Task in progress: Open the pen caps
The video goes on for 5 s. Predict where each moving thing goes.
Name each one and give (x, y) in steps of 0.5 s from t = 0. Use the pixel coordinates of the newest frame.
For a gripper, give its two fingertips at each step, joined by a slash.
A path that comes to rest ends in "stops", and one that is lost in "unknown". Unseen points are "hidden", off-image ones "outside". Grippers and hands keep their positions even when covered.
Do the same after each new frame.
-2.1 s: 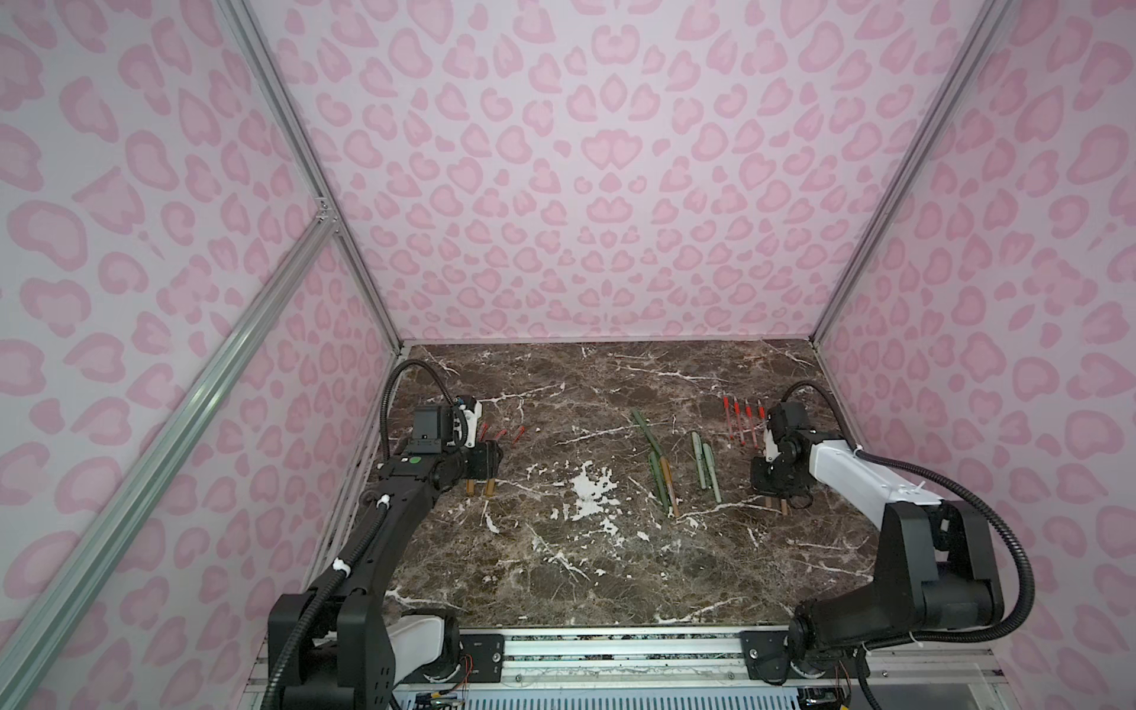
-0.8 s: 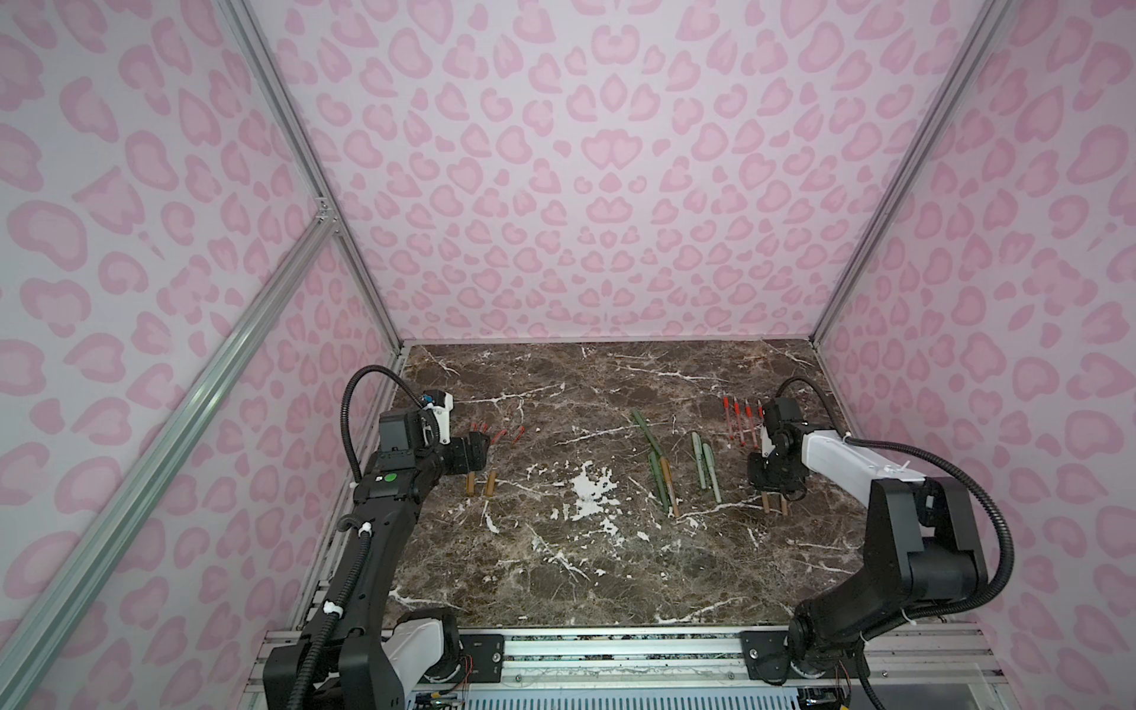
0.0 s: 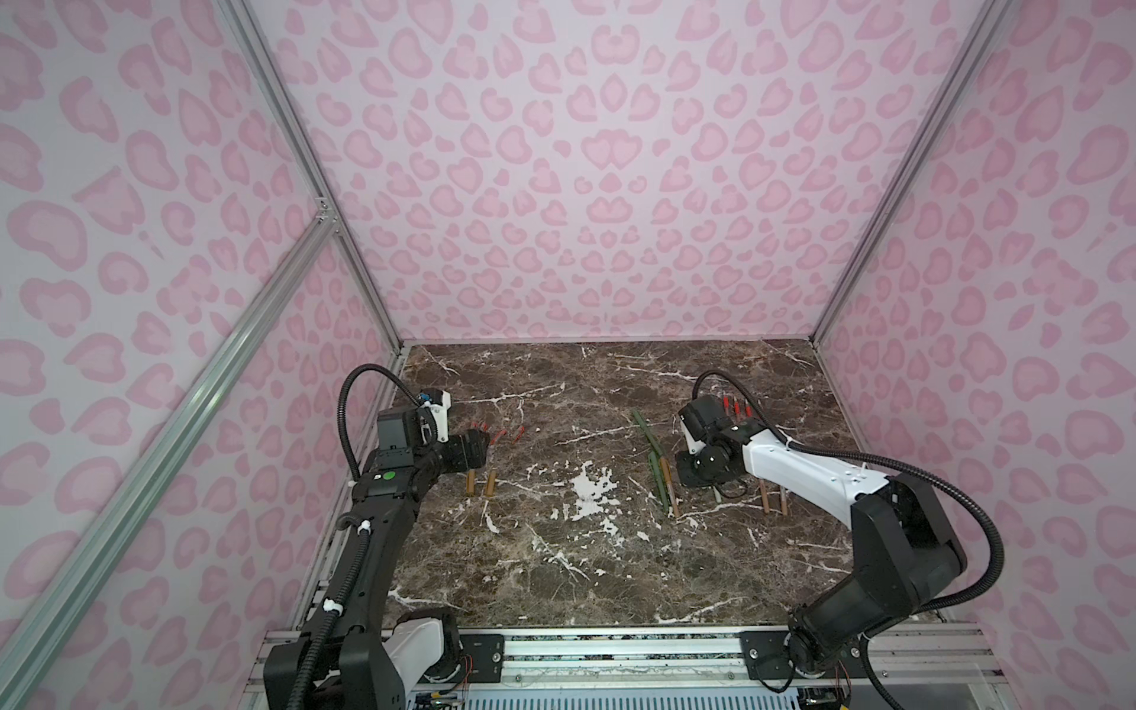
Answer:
tan pen body: (671, 492) (671, 492) (671, 492) (659, 484) (581, 468) (540, 473) (534, 474) (535, 478) (544, 491) (581, 507) (644, 497)
tan pen cap: (666, 469) hidden hidden hidden (575, 443) (533, 449) (527, 451) (525, 454) (522, 458) (516, 443) (515, 446)
robot's left gripper: (448, 440)/(486, 436) (448, 439)/(486, 435) (448, 438)/(486, 434) (472, 436)/(504, 435) (500, 440)/(522, 438) (521, 443)/(534, 442) (526, 437)/(528, 437) (524, 437)/(526, 437) (521, 447)/(524, 446) (509, 423)/(512, 422) (518, 460)/(521, 460)
robot's right gripper: (683, 478)/(697, 476) (668, 486)/(680, 485) (671, 487)/(676, 487) (656, 473)/(659, 473) (574, 462)/(577, 461) (530, 465)/(533, 464) (523, 469)/(530, 466) (524, 478)/(526, 477) (532, 489)/(534, 488) (576, 522)/(579, 521) (642, 490)/(645, 490)

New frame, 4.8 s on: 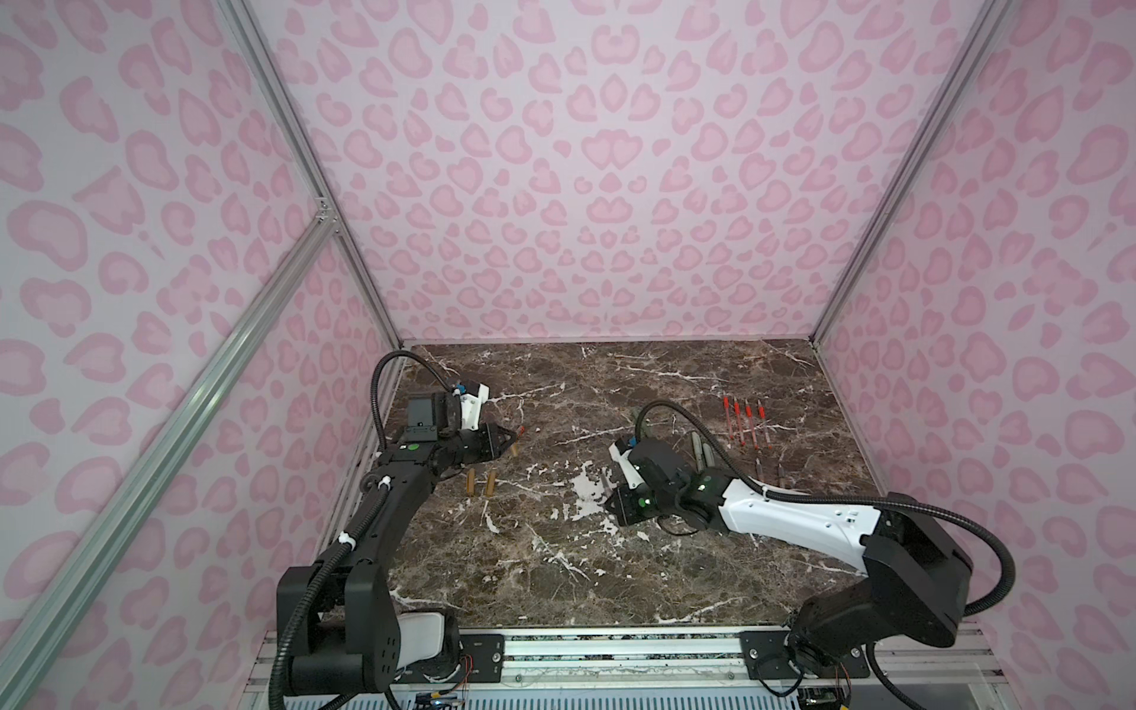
tan pen body: (609, 506) (698, 483) (737, 483) (747, 484) stops
tan pen cap: (515, 446) hidden (502, 485) stops
robot's left gripper: (512, 436)/(515, 435) (516, 472)/(519, 472) (509, 479)/(514, 479) (501, 464)/(518, 463) (482, 451)/(509, 454) (459, 443)/(498, 443) (455, 440)/(495, 440) (455, 439)/(494, 438) (455, 438)/(495, 437) (455, 437)/(494, 436) (466, 437)/(503, 436)
robot's right gripper: (608, 505)/(610, 504) (691, 481)/(694, 481) (736, 484)/(739, 485) (749, 487)/(752, 488) (749, 486)/(751, 487) (744, 485)/(747, 485) (742, 479)/(752, 480) (707, 466)/(725, 466) (659, 484)/(671, 482) (656, 486)/(663, 485) (642, 486)/(644, 486)

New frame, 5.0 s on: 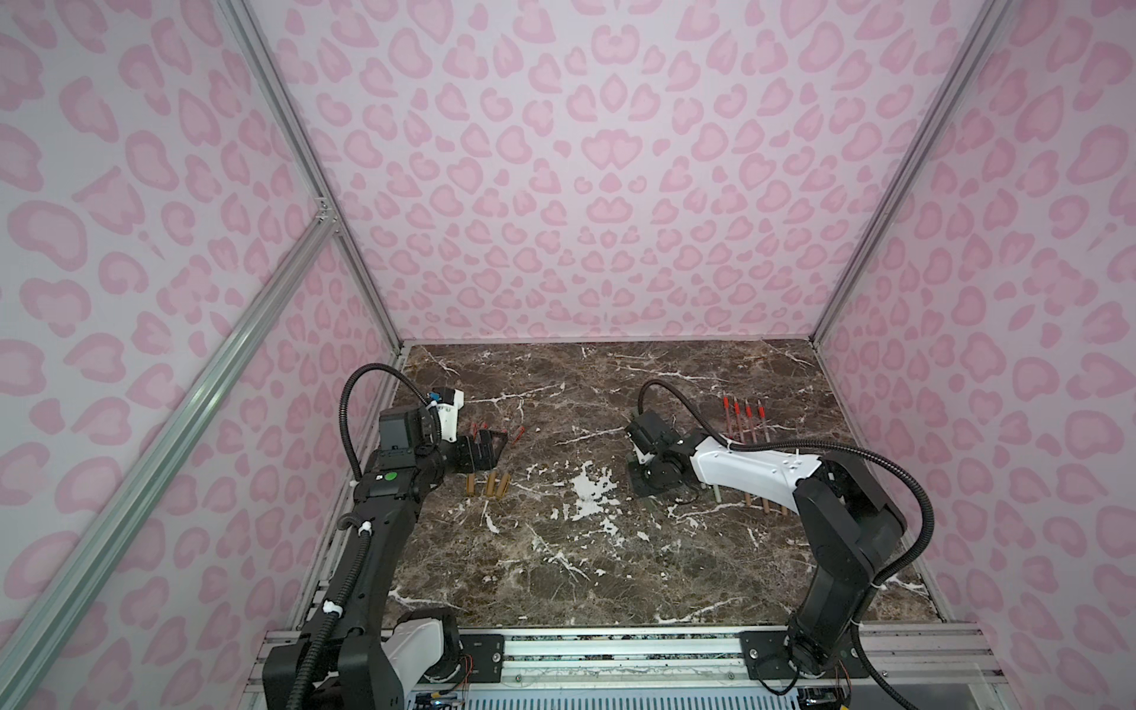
dark green pen body: (641, 481) (575, 470) (543, 467) (539, 467) (533, 466) (531, 466) (571, 488) (634, 492) (683, 490) (696, 490) (708, 493)
dark green pen cap: (634, 460) (564, 446) (534, 442) (532, 442) (528, 440) (522, 432) (521, 412) (535, 416) (549, 436) (551, 450) (552, 452)
robot's left gripper: (467, 437)/(505, 436) (494, 439)/(519, 438) (523, 443)/(539, 444) (532, 439)/(533, 439) (527, 435)/(529, 435) (519, 432)/(521, 431) (511, 393)/(514, 393) (544, 406)/(546, 405) (551, 429)/(554, 428) (551, 456)/(554, 456) (553, 445)/(555, 444)
robot's right gripper: (638, 485)/(640, 484) (572, 471)/(575, 470) (538, 466)/(541, 465) (531, 468)/(533, 468) (527, 474)/(532, 472) (527, 475)/(529, 474) (572, 509)/(573, 508) (632, 489)/(634, 488) (679, 487)/(681, 487) (694, 490)/(696, 490) (706, 490)/(708, 490)

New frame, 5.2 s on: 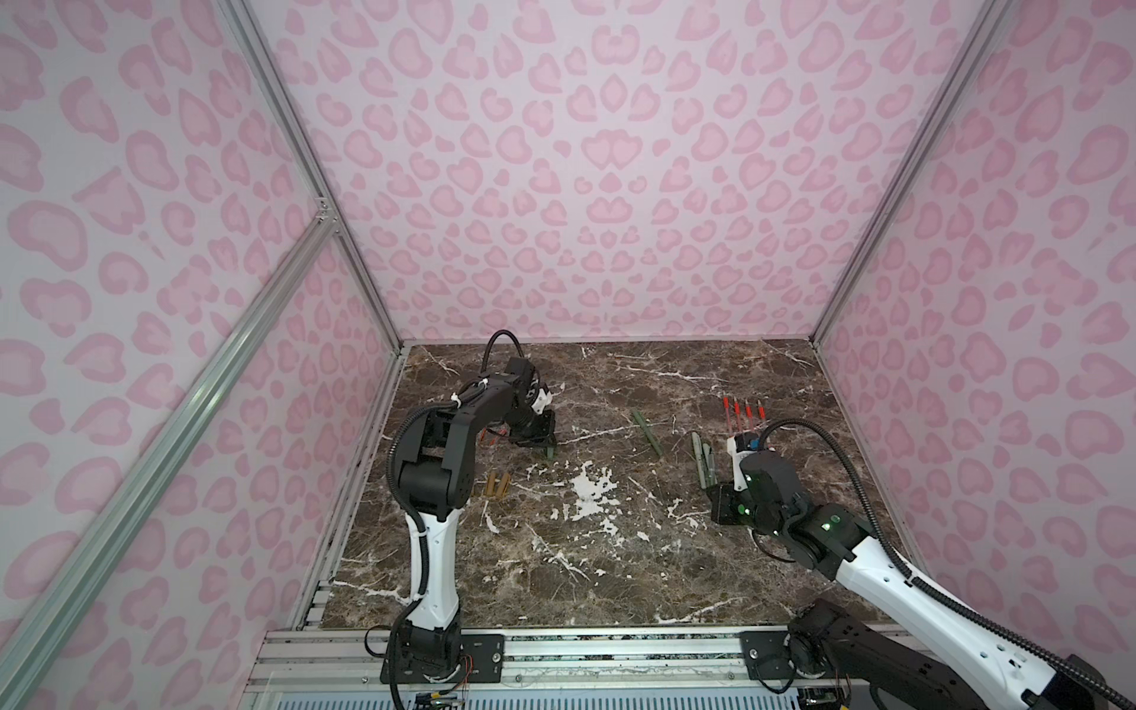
dark green pen body: (712, 495) (720, 472) (724, 434) (712, 414) stops
dark green pen body: (650, 440) (650, 440) (650, 440) (650, 440) (650, 440) (650, 440) (650, 440) (650, 440) (649, 440) (635, 442) (574, 454)
dark green pen cap: (639, 422) (639, 422) (639, 422) (639, 422) (639, 422) (639, 422) (639, 422) (639, 422) (638, 422) (626, 424) (565, 432)
robot's left gripper: (551, 445)/(556, 444) (540, 437)/(557, 435) (518, 438)/(550, 440) (480, 431)/(521, 436) (464, 427)/(505, 428) (461, 428)/(501, 427) (460, 428)/(500, 427) (460, 428)/(500, 426) (458, 426)/(498, 424) (473, 424)/(509, 421) (508, 432)/(531, 428)
robot's right gripper: (710, 491)/(712, 491) (720, 470)/(722, 470) (726, 433)/(728, 433) (716, 415)/(717, 415) (710, 421)/(712, 421) (707, 420)/(718, 420) (685, 410)/(697, 409) (650, 437)/(662, 434) (646, 437)/(649, 436) (633, 448)/(634, 447) (571, 460)/(572, 459)

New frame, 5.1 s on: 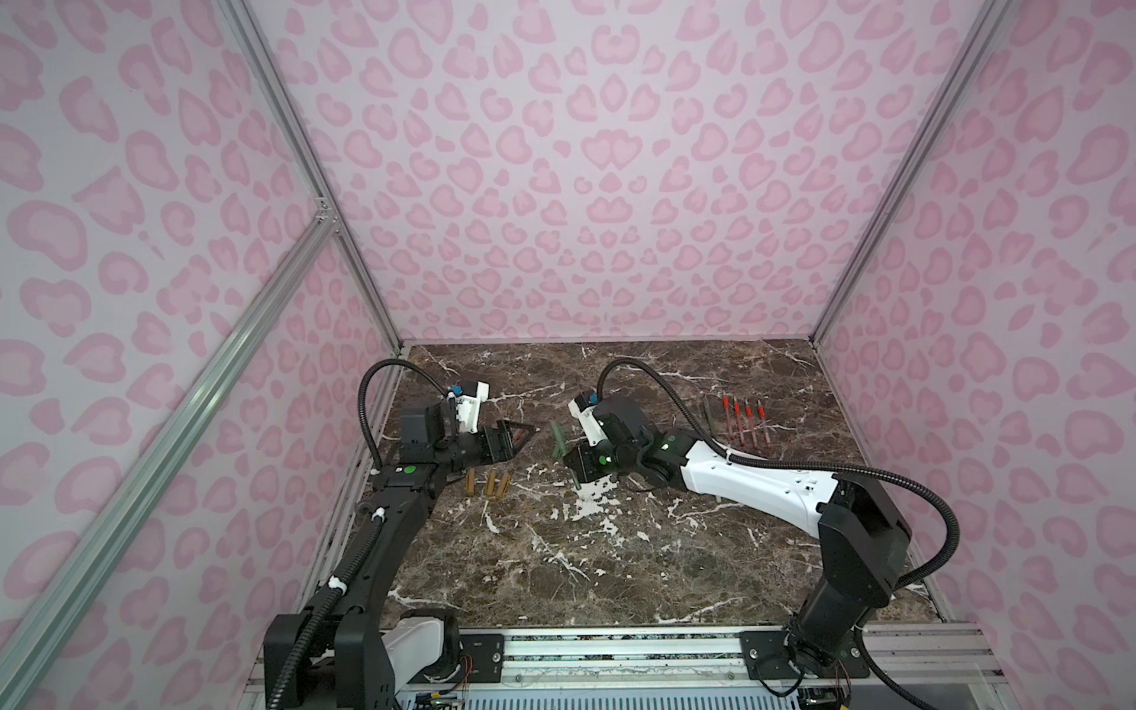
dark green pen body: (566, 456) (546, 461) (539, 461) (535, 463) (553, 476) (612, 496) (665, 489) (684, 490) (691, 475) (697, 440) (693, 413)
dark green pen cap: (557, 433) (540, 437) (535, 437) (531, 437) (525, 431) (539, 424) (575, 440) (575, 450) stops
robot's left gripper: (513, 433)/(534, 429) (534, 433)/(541, 431) (536, 432)/(538, 432) (533, 430)/(535, 430) (516, 405)/(519, 404) (544, 412)/(547, 411) (583, 429)/(586, 428) (580, 439)/(583, 439) (573, 441)/(583, 442) (562, 428)/(584, 431) (523, 439)/(559, 450)
robot's right gripper: (566, 459)/(568, 459) (541, 467)/(542, 466) (534, 469)/(539, 467) (531, 469)/(532, 469) (565, 510)/(567, 509) (607, 497)/(610, 497) (659, 492)/(661, 492) (678, 492)/(681, 492) (688, 475)/(691, 475) (699, 436)/(702, 437) (694, 415)/(696, 415)

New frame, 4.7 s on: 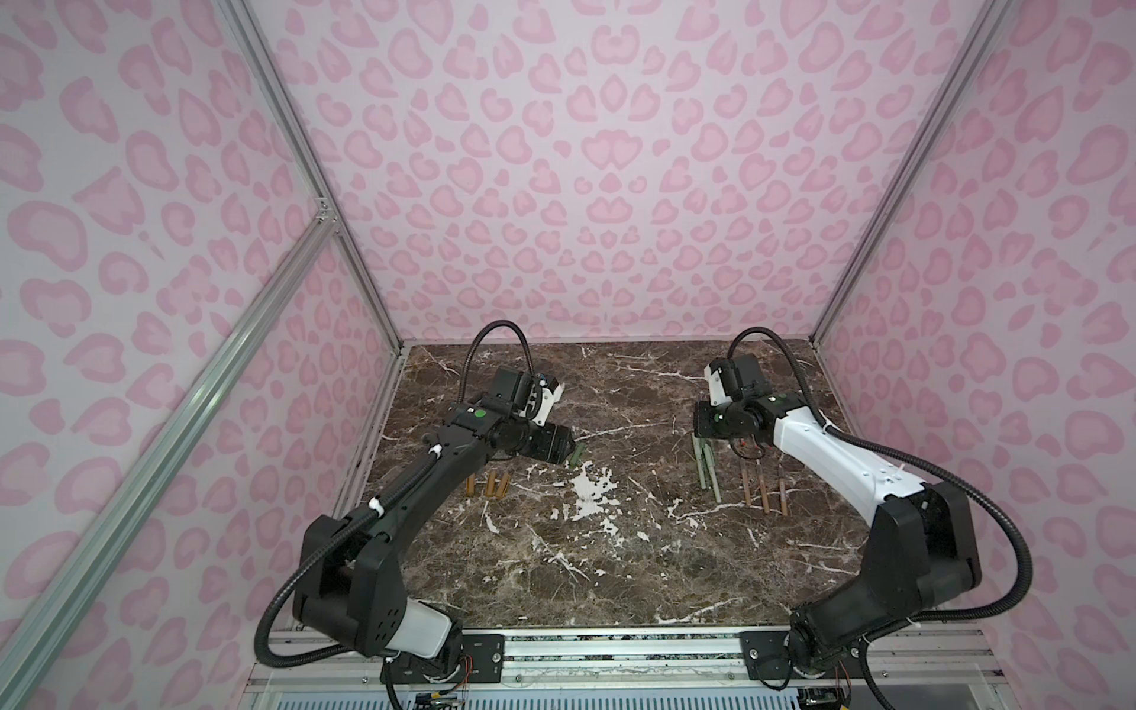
pale green pen: (699, 460) (699, 460) (699, 460) (699, 460) (699, 460) (699, 460) (699, 460) (687, 461) (628, 457) (562, 452) (541, 458)
robot's left gripper: (545, 437)/(575, 445) (501, 434)/(540, 443) (466, 424)/(506, 426) (464, 424)/(504, 425) (462, 424)/(502, 424) (462, 424)/(502, 424) (462, 423)/(501, 423) (463, 423)/(502, 423) (483, 423)/(516, 424) (514, 429)/(535, 428) (532, 429)/(537, 428)
robot's right gripper: (696, 423)/(699, 423) (693, 406)/(695, 406) (690, 406)/(692, 406) (693, 414)/(699, 414) (699, 405)/(708, 406) (694, 448)/(704, 449) (697, 462)/(704, 462) (686, 463)/(688, 463) (624, 459)/(626, 458) (554, 458)/(556, 457) (536, 462)/(538, 462)

